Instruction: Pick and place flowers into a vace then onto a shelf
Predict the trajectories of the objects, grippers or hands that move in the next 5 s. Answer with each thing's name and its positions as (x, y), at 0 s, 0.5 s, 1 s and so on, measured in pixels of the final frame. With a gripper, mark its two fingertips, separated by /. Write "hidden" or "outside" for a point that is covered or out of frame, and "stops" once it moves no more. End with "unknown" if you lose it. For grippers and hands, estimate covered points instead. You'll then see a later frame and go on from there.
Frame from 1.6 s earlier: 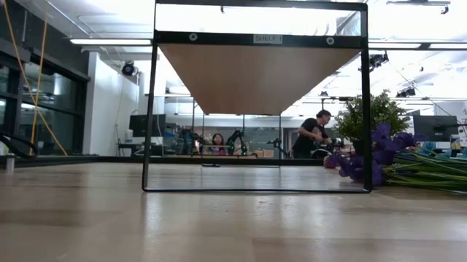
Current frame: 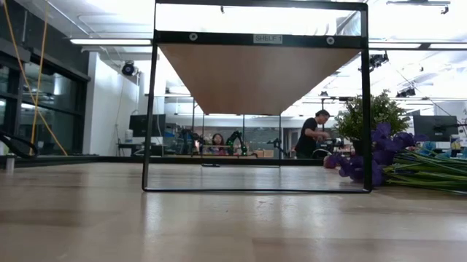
robot's right gripper: outside outside (345, 9)/(345, 9) (357, 24)/(357, 24) (349, 39)/(349, 39) (356, 55)/(358, 56) (349, 63)/(361, 64) (342, 66)/(357, 67) (337, 81)/(352, 79) (343, 85)/(357, 80) (347, 82)/(362, 78)

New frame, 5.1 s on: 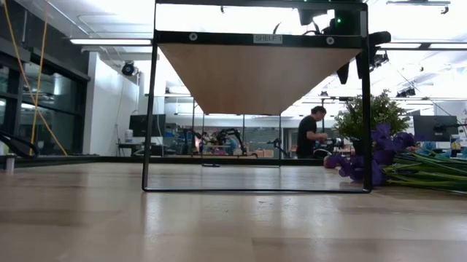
robot's right gripper: (348, 83)/(363, 79) (347, 88)/(363, 86) (354, 107)/(371, 105) (356, 122)/(376, 123) (340, 139)/(360, 142) (336, 148)/(356, 152) (347, 163)/(369, 167) (361, 166)/(385, 168) (351, 164)/(373, 167) (348, 163)/(370, 166) (353, 169)/(373, 171)

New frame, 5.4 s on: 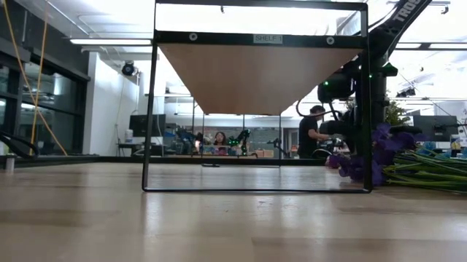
robot's right gripper: (360, 174)/(374, 175) (351, 168)/(352, 168) (347, 167)/(348, 167) (341, 153)/(342, 153) (332, 113)/(333, 113) (316, 55)/(316, 56) (314, 0)/(314, 0) outside outside outside outside

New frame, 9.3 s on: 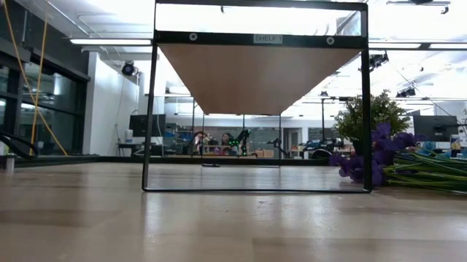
robot's right gripper: outside outside outside outside outside outside outside outside outside (422, 2)/(423, 12) outside

